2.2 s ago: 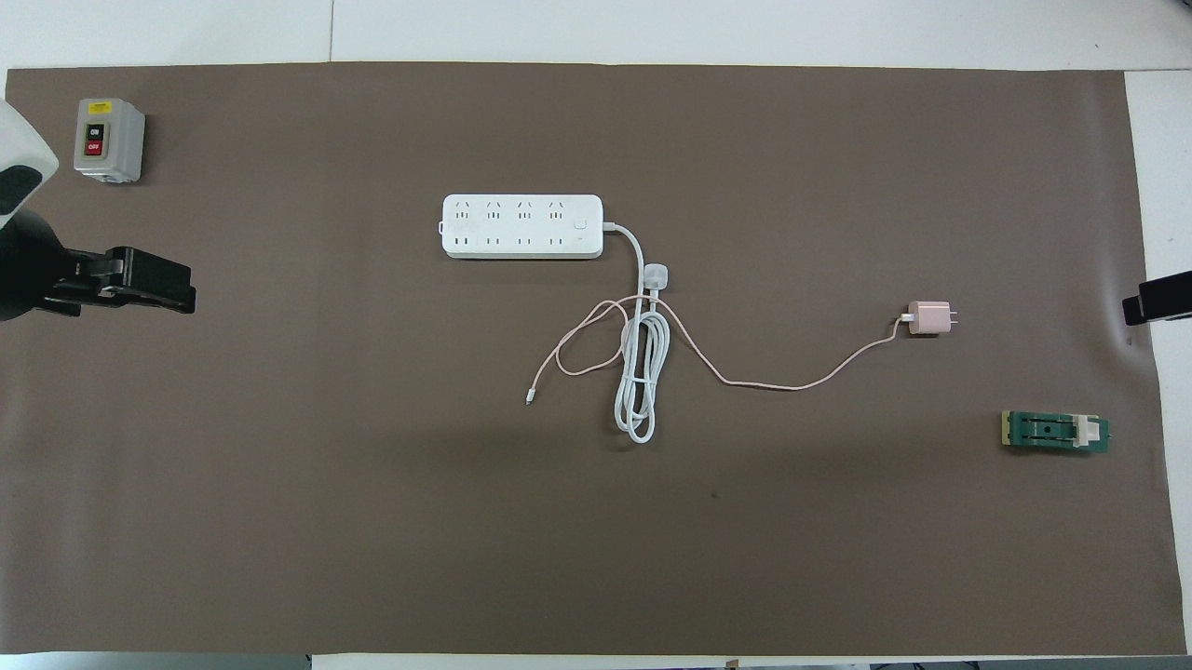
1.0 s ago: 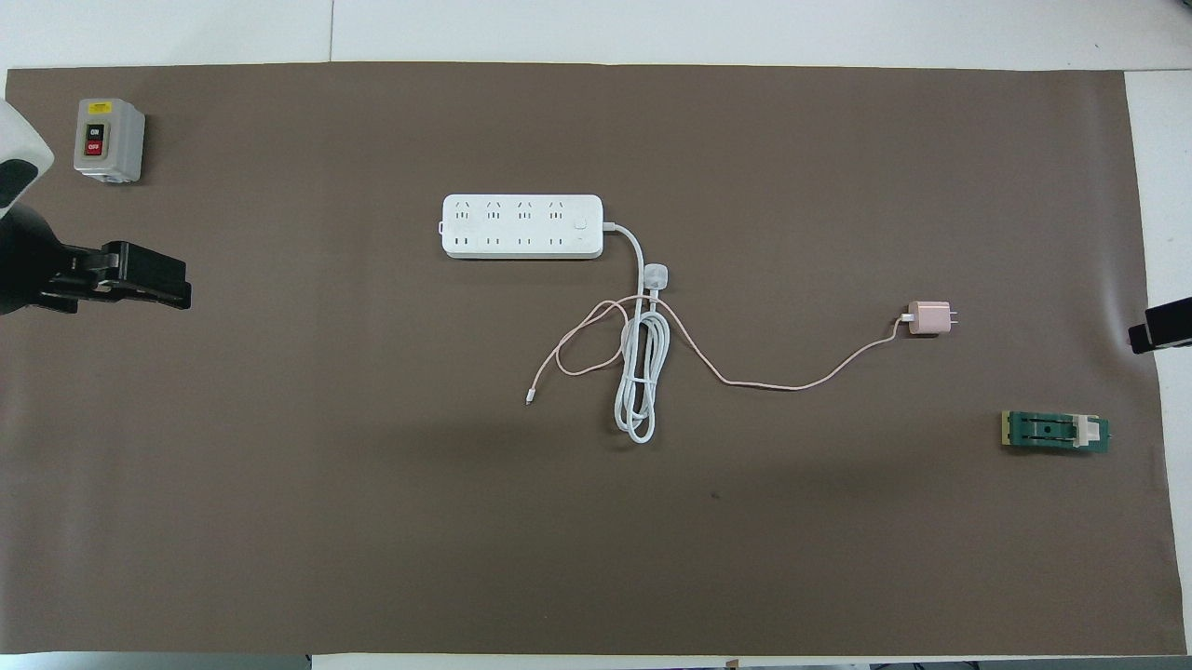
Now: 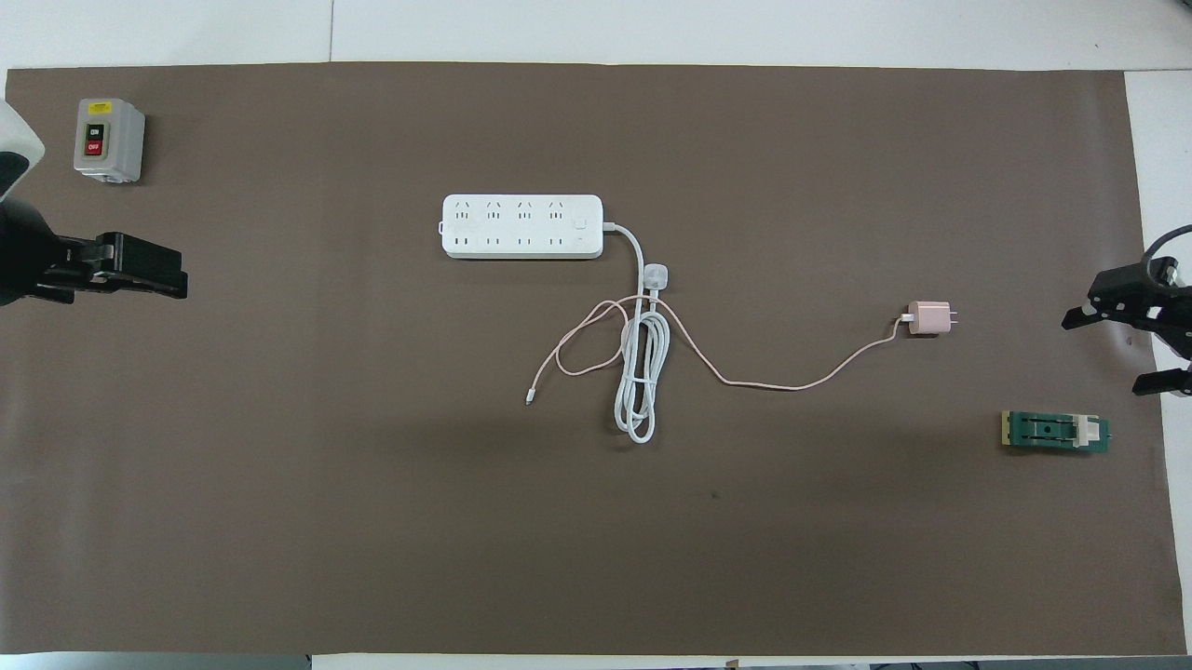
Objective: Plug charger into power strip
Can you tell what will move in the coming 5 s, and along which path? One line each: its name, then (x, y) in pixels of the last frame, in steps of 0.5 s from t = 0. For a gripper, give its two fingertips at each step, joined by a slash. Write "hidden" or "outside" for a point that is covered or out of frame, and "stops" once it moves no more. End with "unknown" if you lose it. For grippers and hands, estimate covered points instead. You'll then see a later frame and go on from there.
pink charger with cable: (929, 318) (929, 318) (929, 318) (929, 318) (929, 318) (929, 318) (929, 318) (929, 316) (924, 302) (893, 281) (786, 252)
robot's left gripper: (173, 285)/(66, 291) (178, 277)/(72, 283) (178, 277)/(72, 283) (175, 274)/(68, 280) (179, 267)/(74, 272) (259, 265)/(169, 271) (360, 218)/(291, 232) (493, 190)/(458, 222) (533, 207)/(524, 240) (568, 217)/(566, 246) (586, 206)/(587, 234)
robot's right gripper: (1141, 382)/(1071, 323) (1063, 364)/(1035, 289) (1009, 381)/(999, 308) (969, 379)/(960, 313) (960, 358)/(952, 293) (935, 342)/(929, 279) (933, 344)/(926, 280) (930, 337)/(924, 286) (928, 323)/(925, 290) (906, 292)/(901, 258) (790, 269)/(785, 231)

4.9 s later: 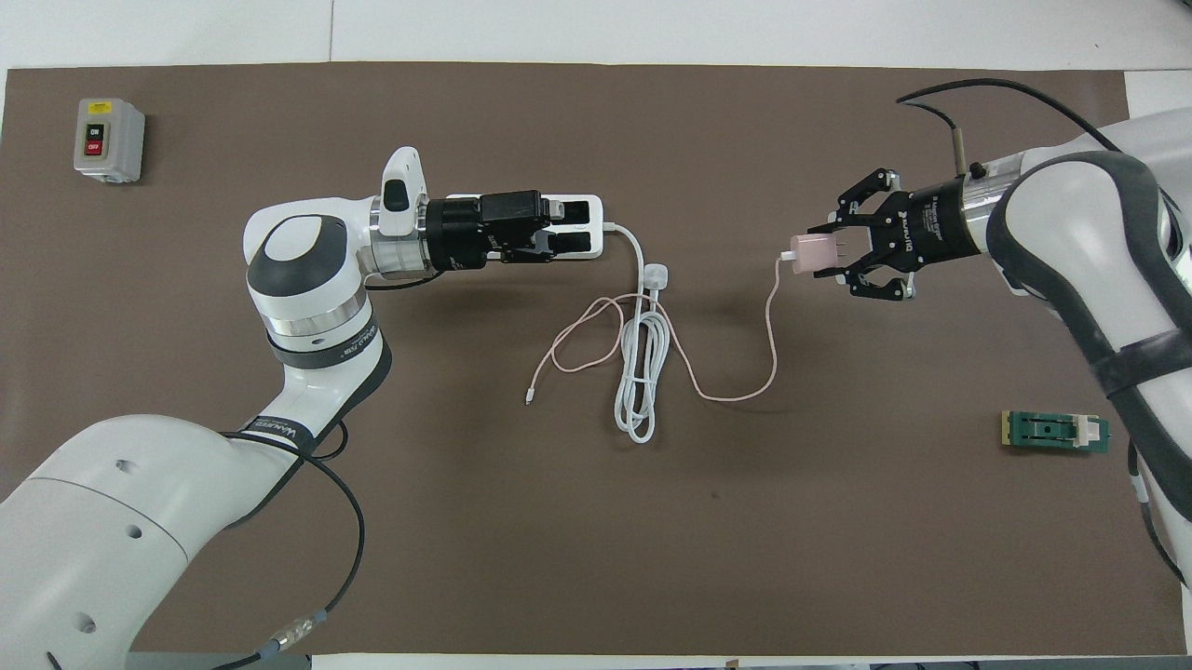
pink charger with cable: (812, 253) (686, 246) (616, 262) (590, 246) (587, 241) (587, 238) (574, 224) (522, 204) (443, 203) (398, 213) (398, 221)
robot's left gripper: (584, 208)/(586, 236) (584, 198)/(584, 226) (584, 201)/(584, 227) (582, 225)/(581, 247) (580, 229)/(579, 251) (585, 234)/(584, 242) (576, 222)/(574, 228) (526, 198)/(518, 205) (449, 201)/(429, 206) (400, 207)/(375, 210) (408, 215)/(381, 219)
robot's right gripper: (815, 272)/(810, 234) (693, 267)/(691, 227) (622, 283)/(621, 243) (596, 266)/(593, 227) (593, 261)/(591, 222) (593, 260)/(590, 220) (597, 267)/(593, 208) (704, 240)/(702, 159) (855, 259)/(824, 178) (982, 273)/(918, 213) (1104, 276)/(1010, 254)

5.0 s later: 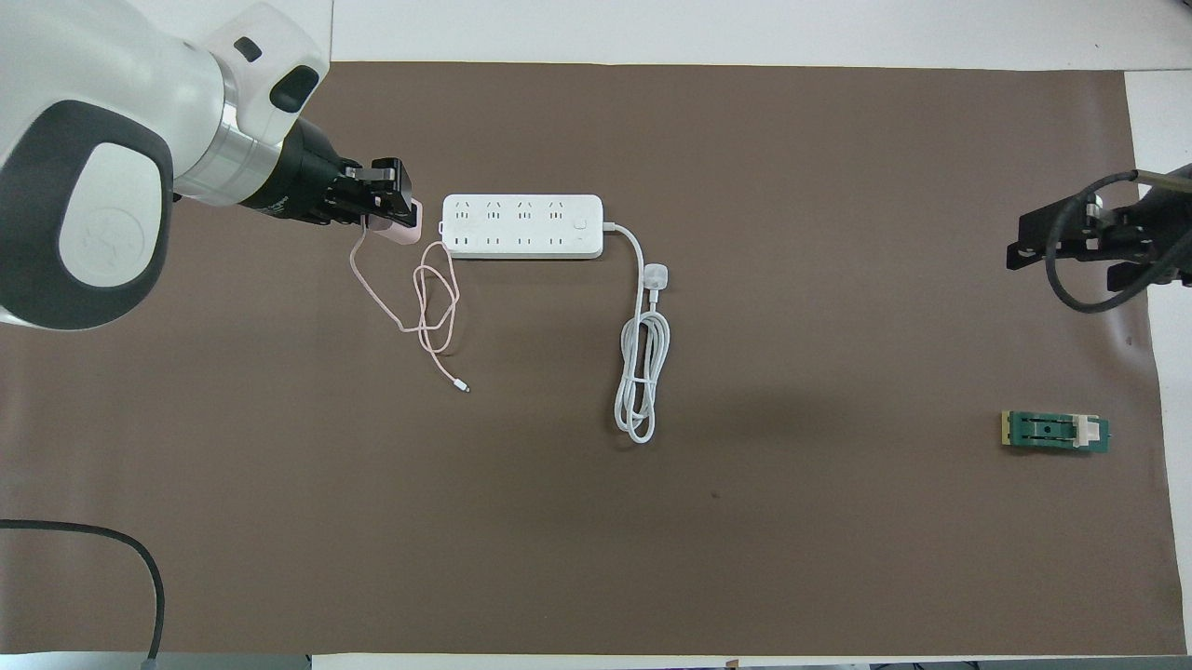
pink charger with cable: (399, 222) (349, 223) (330, 242) (331, 247) (404, 240) (451, 235) (467, 239) (464, 237) (454, 233) stops
robot's left gripper: (407, 215)/(380, 218) (354, 214)/(326, 221) (339, 231)/(310, 240) (338, 235)/(310, 249) (411, 226)/(396, 251) (449, 217)/(446, 242) (468, 228)/(468, 251) (461, 220)/(460, 244) stops
robot's right gripper: (1110, 277)/(1016, 258) outside/(1098, 313) outside/(1112, 340) stops

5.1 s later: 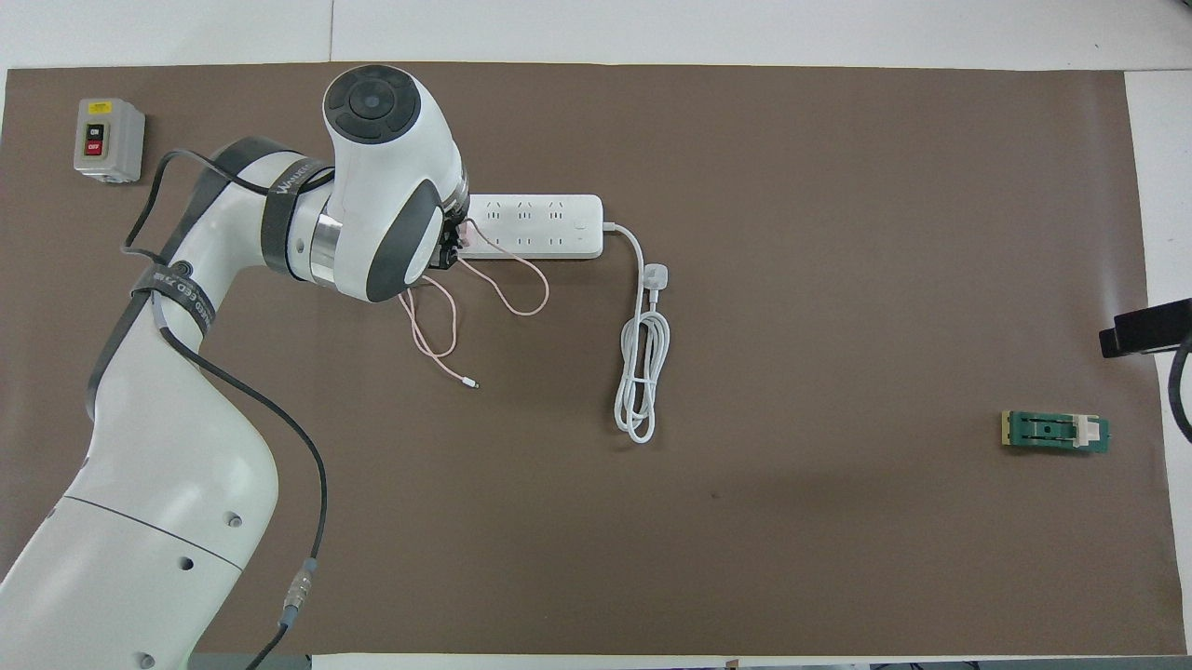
robot's left gripper: (455, 219)/(452, 242) (459, 225)/(457, 247) (459, 225)/(456, 247) (450, 197)/(438, 250) (382, 142)/(348, 213) (269, 127)/(199, 177) (137, 160)/(37, 195) (206, 203)/(105, 228) (231, 243)/(133, 266) (142, 276)/(34, 289) (139, 284)/(32, 298)

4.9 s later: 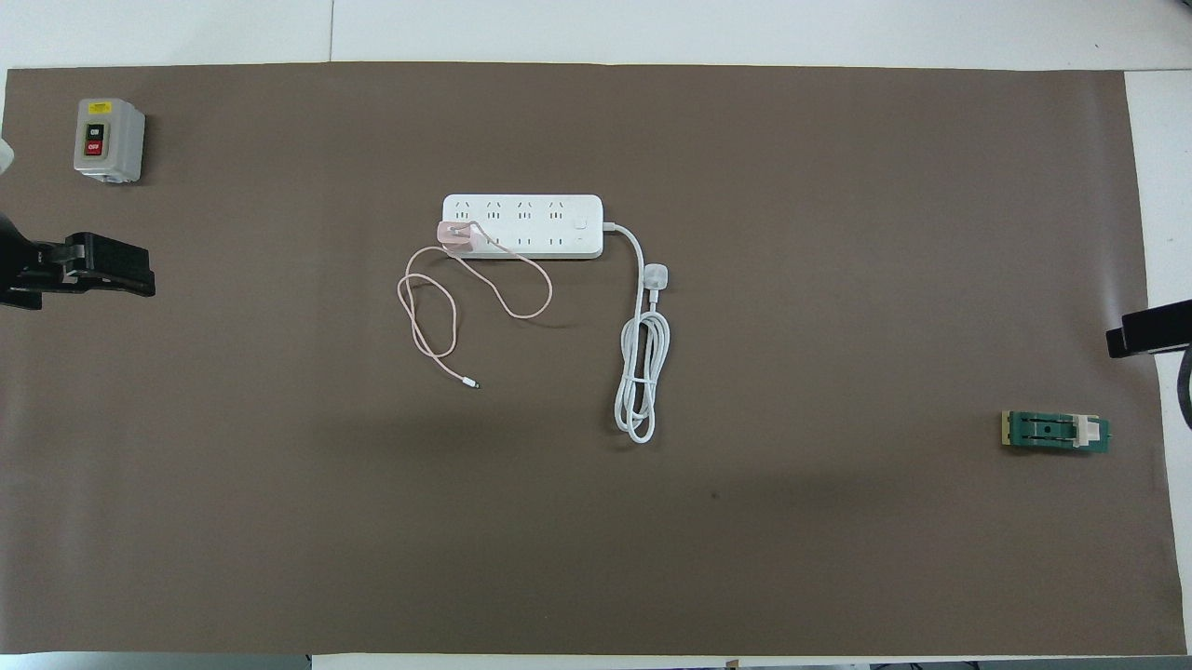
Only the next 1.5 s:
robot's left gripper: (139, 284)/(32, 297) (152, 288)/(46, 301) (163, 307)/(57, 320) (166, 308)/(60, 320)

